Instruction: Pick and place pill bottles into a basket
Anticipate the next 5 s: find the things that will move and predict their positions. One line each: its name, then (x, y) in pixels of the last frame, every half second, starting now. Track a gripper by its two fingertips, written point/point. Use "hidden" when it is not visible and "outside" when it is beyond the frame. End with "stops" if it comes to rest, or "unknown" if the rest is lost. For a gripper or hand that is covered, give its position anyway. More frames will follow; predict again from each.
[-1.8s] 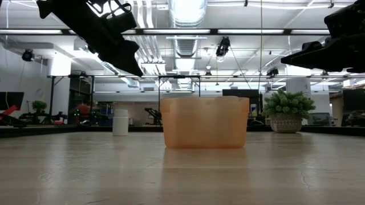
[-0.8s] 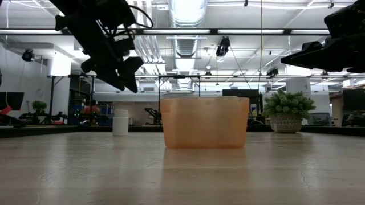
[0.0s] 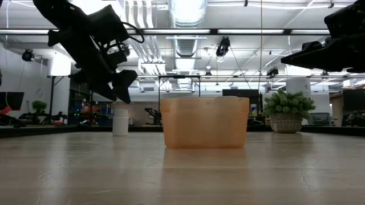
robot's left gripper: (116, 96)/(128, 99) (116, 96)/(128, 99) (118, 95)/(131, 97) (118, 96)/(131, 98) (121, 105)/(133, 109) (122, 106)/(134, 109) (121, 105)/(133, 109) (121, 107)/(132, 111) stops

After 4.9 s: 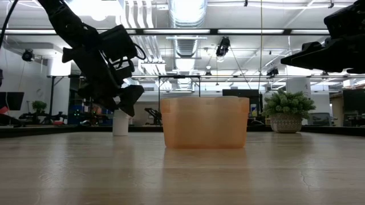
white pill bottle: (120, 123) (120, 123) (120, 123) (120, 123) (120, 123) (118, 123) (122, 119) (128, 116) (133, 112) (155, 97) (165, 81)
robot's left gripper: (120, 110)/(132, 112) (119, 111)/(132, 113) (119, 112)/(132, 115) (119, 112)/(132, 115) (119, 112)/(131, 115) (115, 115)/(128, 118) (119, 115)/(127, 117) (123, 114)/(130, 115) (137, 104)/(142, 104) (164, 84)/(168, 81) (171, 71)/(174, 68)

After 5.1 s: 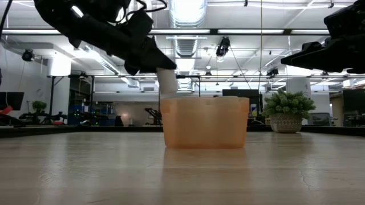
white pill bottle: (167, 78) (169, 71) (180, 74) (189, 86) (194, 96) hidden hidden hidden hidden hidden hidden
robot's left gripper: (172, 67)/(175, 64) (175, 59)/(178, 55) (186, 62)/(189, 59) (197, 76)/(200, 74) (199, 84)/(203, 83) (197, 100)/(201, 100) stops

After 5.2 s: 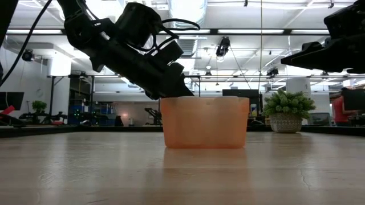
robot's left gripper: (196, 100)/(201, 100) (197, 100)/(202, 100) (197, 100)/(201, 101) (196, 100)/(202, 100) (196, 90)/(204, 89) outside outside outside outside outside outside

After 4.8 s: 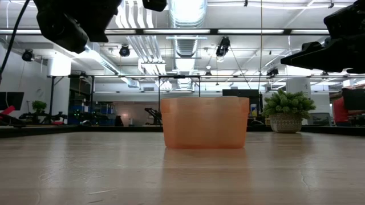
robot's left gripper: outside outside (134, 26)/(129, 19) (112, 32)/(105, 25) (107, 35)/(100, 28) (103, 37)/(96, 31) (90, 44)/(83, 39) (87, 57)/(80, 52) (88, 61)/(80, 59) stops

